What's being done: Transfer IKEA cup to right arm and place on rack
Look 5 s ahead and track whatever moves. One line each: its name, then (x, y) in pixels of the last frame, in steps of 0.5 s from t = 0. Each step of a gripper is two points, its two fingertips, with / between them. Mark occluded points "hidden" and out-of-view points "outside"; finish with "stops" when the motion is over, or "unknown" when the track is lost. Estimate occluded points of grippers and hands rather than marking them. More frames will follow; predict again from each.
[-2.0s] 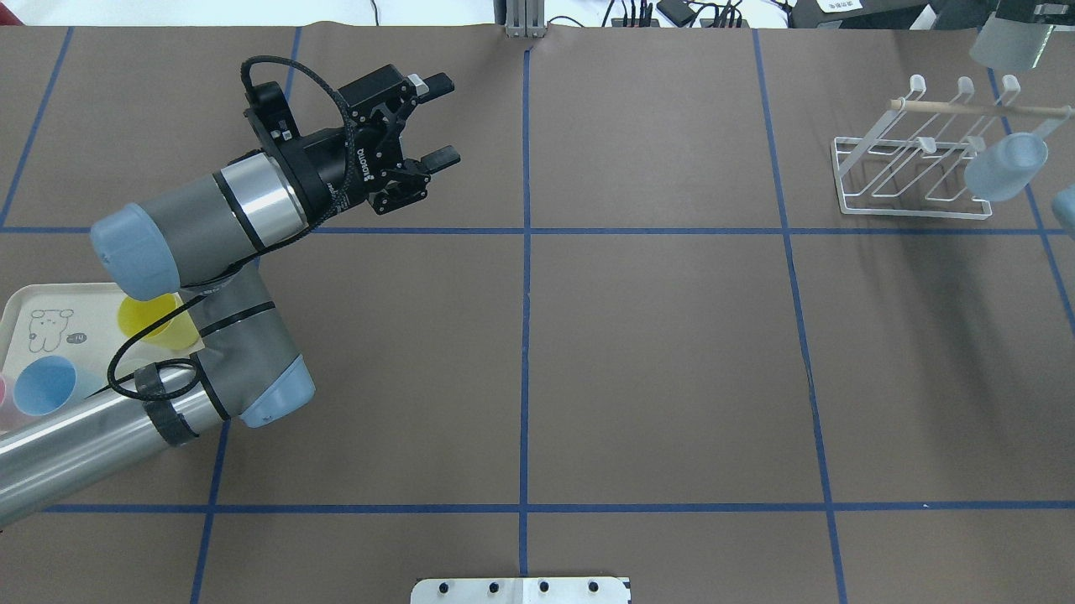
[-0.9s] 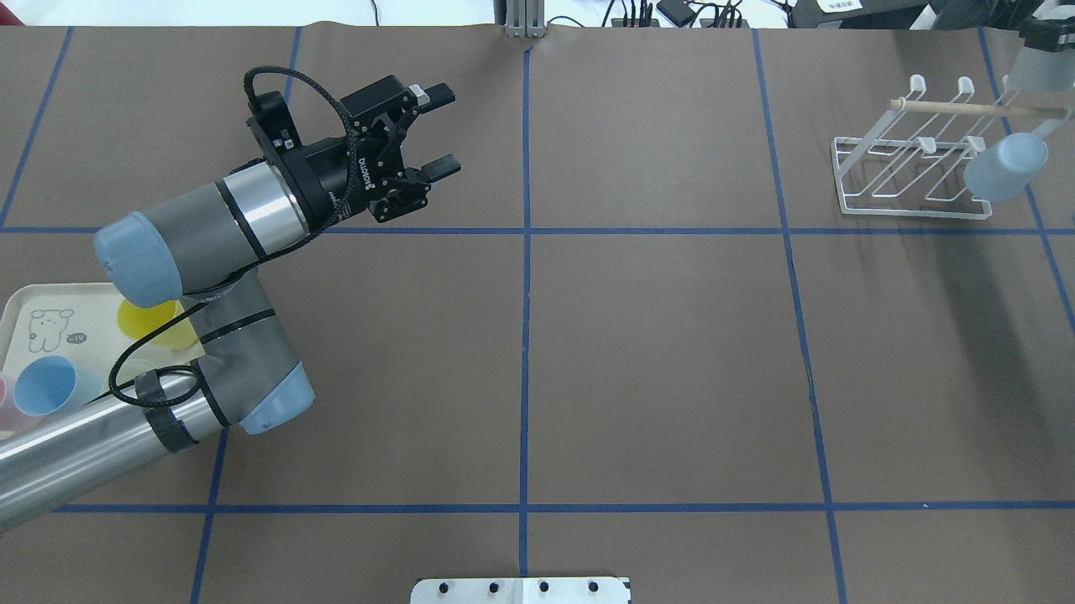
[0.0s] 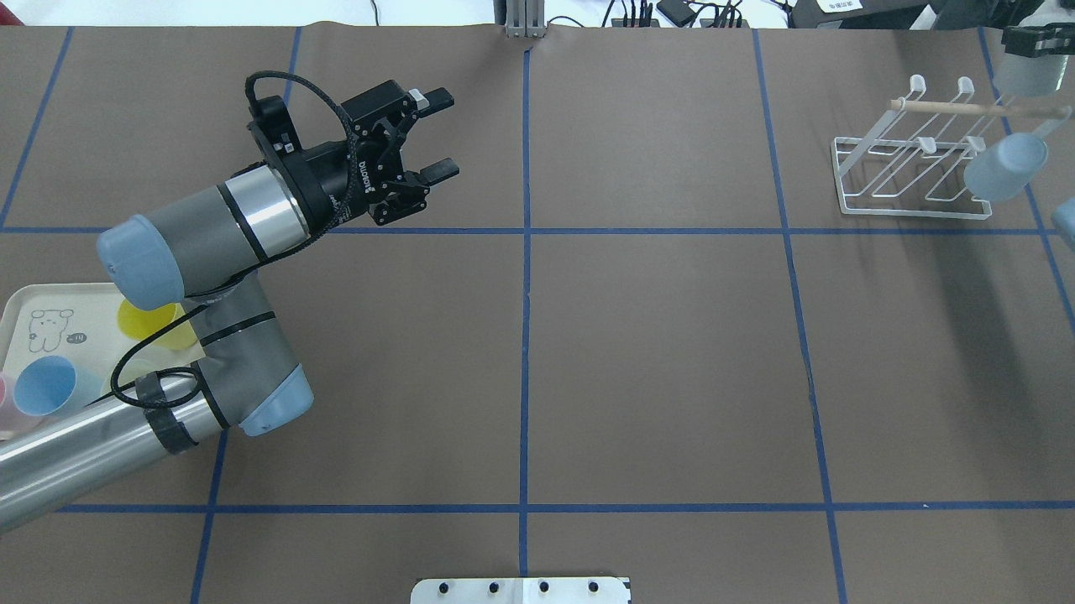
grey cup: (1033, 64) (1027, 68) (1028, 71) (1015, 83) (986, 106) (986, 106) (986, 106) (986, 106) (986, 106) hidden hidden
robot's left gripper: (454, 162)/(449, 100) (448, 166)/(443, 104) (448, 166)/(443, 104) (448, 166)/(443, 104) (450, 164)/(445, 102) (404, 162)/(412, 102) (226, 208)/(255, 175) (71, 277)/(110, 274) (65, 301)/(107, 310) (92, 316)/(136, 328) (100, 319)/(138, 332)
robot's right gripper: (1006, 36)/(1054, 29) (999, 42)/(1046, 36) (1001, 49)/(1048, 42) (999, 53)/(1054, 45) (995, 49)/(1060, 40) (1000, 11)/(1060, 9) outside outside/(914, 33) (768, 20)/(803, 65) (712, 43)/(748, 88) (700, 43)/(735, 90)

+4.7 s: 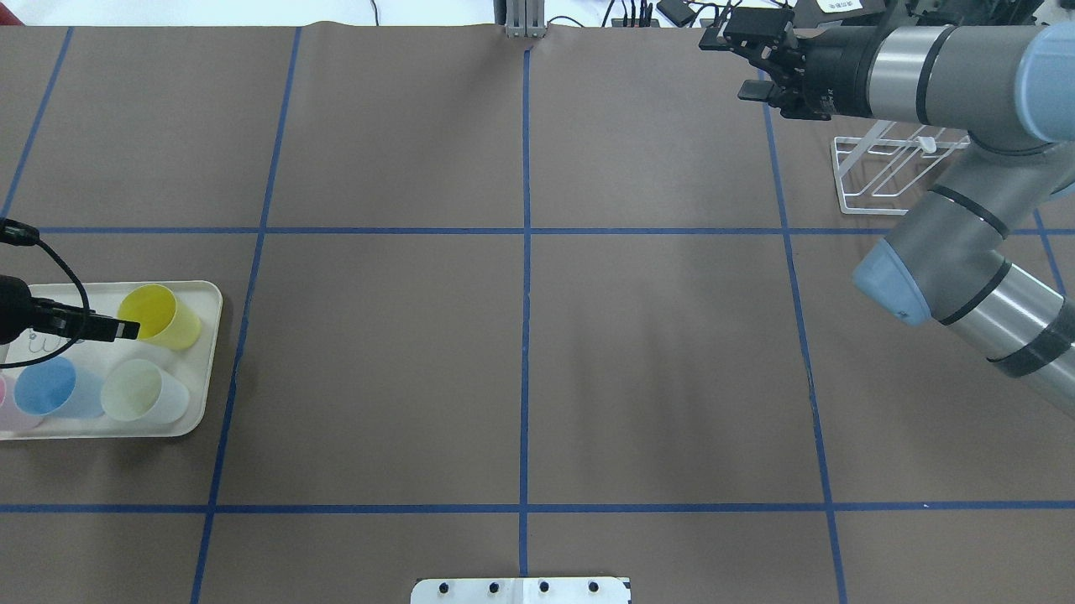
yellow cup: (160, 317) (162, 311) (165, 307) (165, 307) (165, 307) (165, 307) (165, 307) (165, 307) (151, 280) (128, 239) (175, 127)
robot's left gripper: (95, 319)/(137, 331) (103, 316)/(141, 330) (100, 306)/(137, 319) (94, 295)/(131, 308) (113, 279)/(151, 291) (113, 281)/(152, 293) (117, 284)/(152, 294) (127, 289)/(153, 297) (139, 292)/(140, 292) (98, 234)/(100, 234) (143, 129)/(144, 129)
robot's right gripper: (704, 43)/(739, 89) (699, 43)/(734, 90) (698, 42)/(734, 89) (698, 43)/(734, 90) (700, 45)/(735, 91) (703, 49)/(738, 95) (704, 50)/(739, 96) (704, 50)/(739, 96) (704, 49)/(738, 95) (703, 48)/(736, 95) (686, 50)/(719, 100)

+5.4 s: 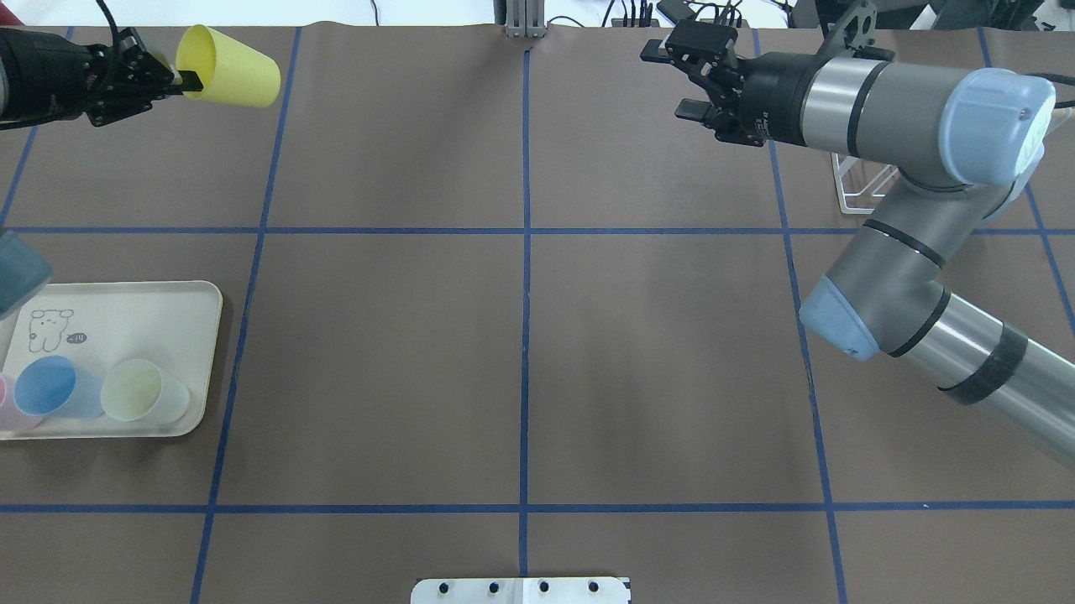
yellow cup: (228, 67) (266, 33) (303, 27) (368, 39) (406, 50) (425, 61) (444, 73) (460, 82) (466, 90) (470, 94) (473, 100)
robot's left gripper: (198, 84)/(199, 83) (240, 60)/(240, 59) (295, 66)/(294, 64) (366, 77)/(365, 75) (406, 89)/(406, 87) (418, 100)/(418, 98) (436, 111)/(435, 109) (453, 120)/(452, 119) (461, 126)/(460, 124) (468, 133)/(467, 131) (472, 140)/(472, 138)
robot's right gripper: (644, 54)/(676, 107) (555, 38)/(585, 105) (502, 17)/(528, 95) (482, 11)/(504, 93) (475, 27)/(496, 107) (474, 31)/(495, 110) stops

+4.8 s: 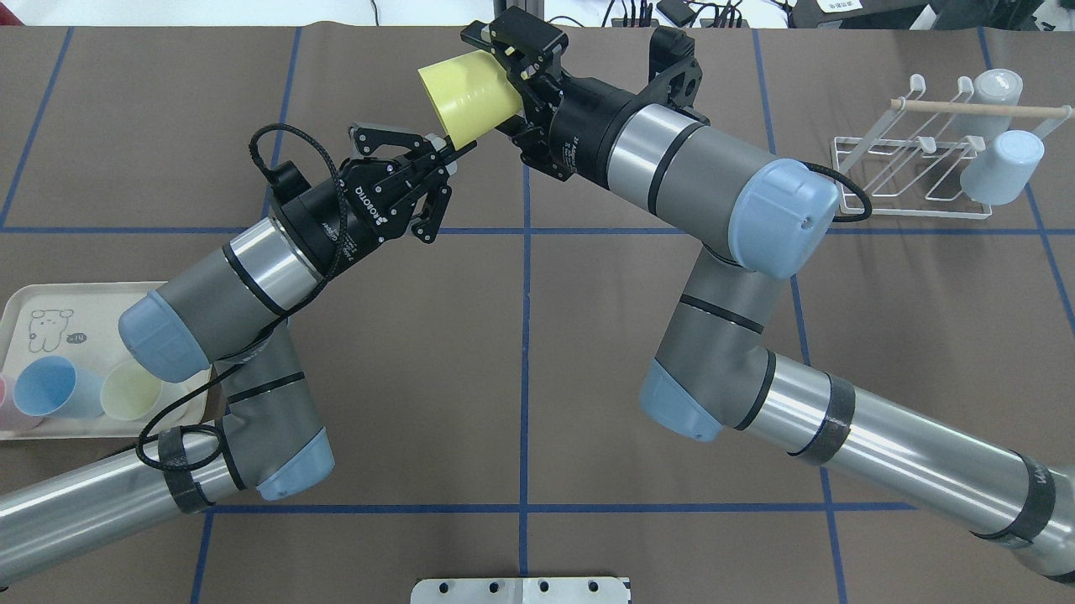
yellow cup: (472, 97) (476, 103) (481, 98) (538, 37) (679, 42) (866, 77) (948, 97) (997, 116) (1001, 124) (998, 128) (990, 129)
robot's left gripper: (470, 135)/(469, 134) (475, 143)/(474, 142) (479, 172)/(451, 119) (477, 188)/(442, 114) (470, 184)/(462, 123) (465, 173)/(477, 115) (439, 191)/(461, 142) stops
robot's right gripper: (469, 35)/(491, 112) (470, 39)/(490, 111) (477, 39)/(492, 94) outside/(547, 29) outside/(694, 32) (858, 43)/(902, 53) (951, 64)/(1003, 68) (970, 87)/(1023, 91) (975, 94)/(1028, 98) (970, 97)/(1023, 100) (957, 95)/(1008, 98)

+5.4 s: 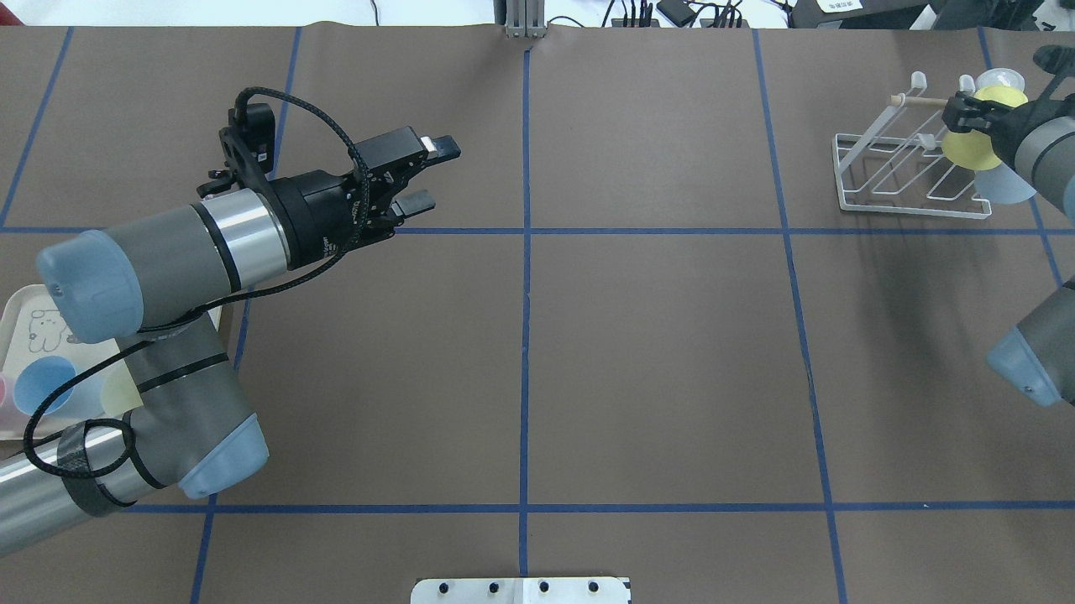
yellow cup: (984, 129) (968, 149) (956, 163) stops
robot's left gripper: (431, 195)/(454, 148) (431, 196)/(453, 148) (426, 195)/(449, 148) (311, 204)/(351, 175) (101, 237)/(149, 241) outside outside outside outside outside outside
robot's right gripper: (959, 100)/(1010, 103) (954, 106)/(1025, 110) (943, 90)/(1014, 95) (946, 61)/(1018, 68) (900, 51)/(966, 67) (800, 60)/(856, 88) (742, 70)/(795, 106) (733, 75)/(786, 111) stops

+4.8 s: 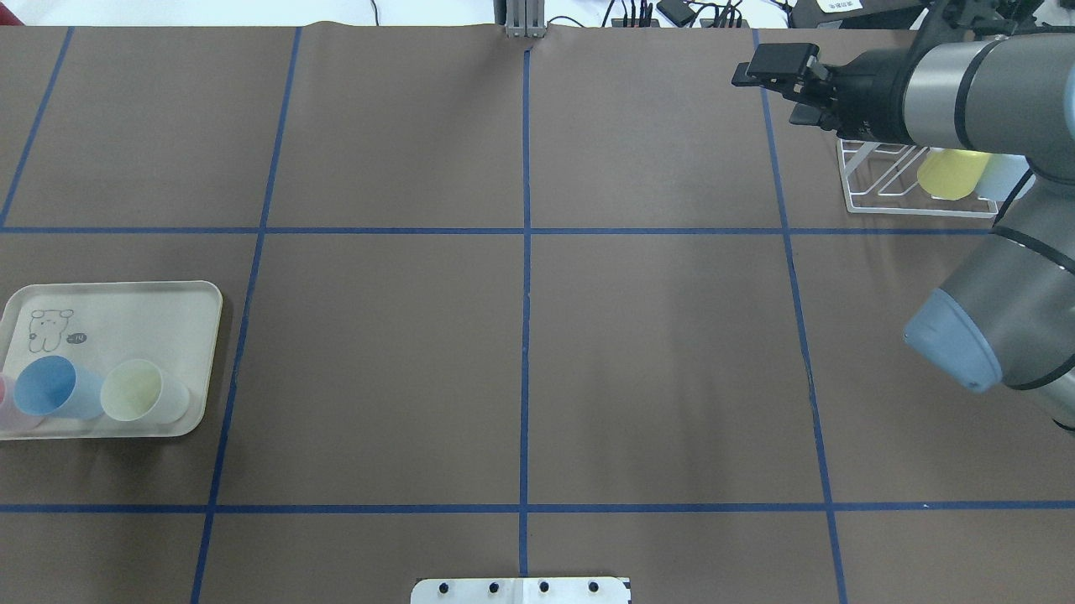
pink cup: (3, 399) (3, 399) (3, 399) (2, 385) (0, 332) (1, 233) (38, 151) (145, 111) (261, 91) (352, 68) (400, 60)
robot's left gripper: outside outside outside outside outside outside outside (122, 123)/(123, 122) (261, 120)/(261, 119) (367, 101)/(367, 99) (429, 105)/(428, 103)
robot's right gripper: (737, 78)/(790, 113) (737, 78)/(790, 114) (738, 79)/(790, 114) (737, 77)/(790, 113) (736, 76)/(789, 112) (733, 77)/(785, 112) (725, 76)/(778, 112) (674, 79)/(726, 120) (594, 85)/(641, 136) (573, 70)/(605, 133) (547, 42)/(575, 116)

